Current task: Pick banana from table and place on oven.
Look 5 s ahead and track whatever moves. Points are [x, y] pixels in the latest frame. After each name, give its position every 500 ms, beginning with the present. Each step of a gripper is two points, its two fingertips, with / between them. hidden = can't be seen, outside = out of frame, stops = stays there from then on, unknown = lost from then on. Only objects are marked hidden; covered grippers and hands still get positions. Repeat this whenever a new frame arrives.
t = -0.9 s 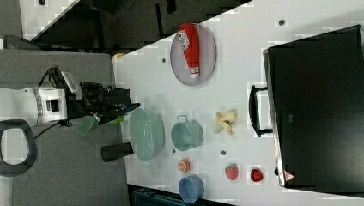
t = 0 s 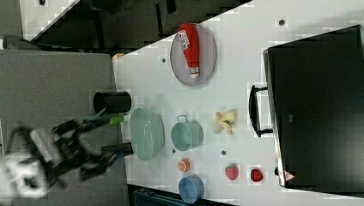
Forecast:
peeled toy banana: [225, 121] [225, 121] [225, 121] [222, 121] [217, 121] [212, 121] [172, 127] [129, 132] [178, 116] [252, 133] [312, 150]
black two-finger gripper: [111, 120]/[125, 154] [149, 113]/[163, 140] [187, 106]/[202, 126] [204, 106]/[217, 121] [205, 110]/[217, 122] [207, 114]/[216, 122] [168, 121]/[177, 129] [126, 126]/[135, 136] [176, 109]/[185, 118] [247, 130]/[259, 141] [290, 147]/[305, 161]

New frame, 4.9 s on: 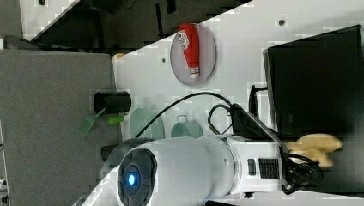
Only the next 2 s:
black two-finger gripper: [305, 151]/[319, 163] [244, 135]/[262, 152] [183, 118]/[204, 140] [117, 124]/[134, 147] [82, 131]/[96, 153]

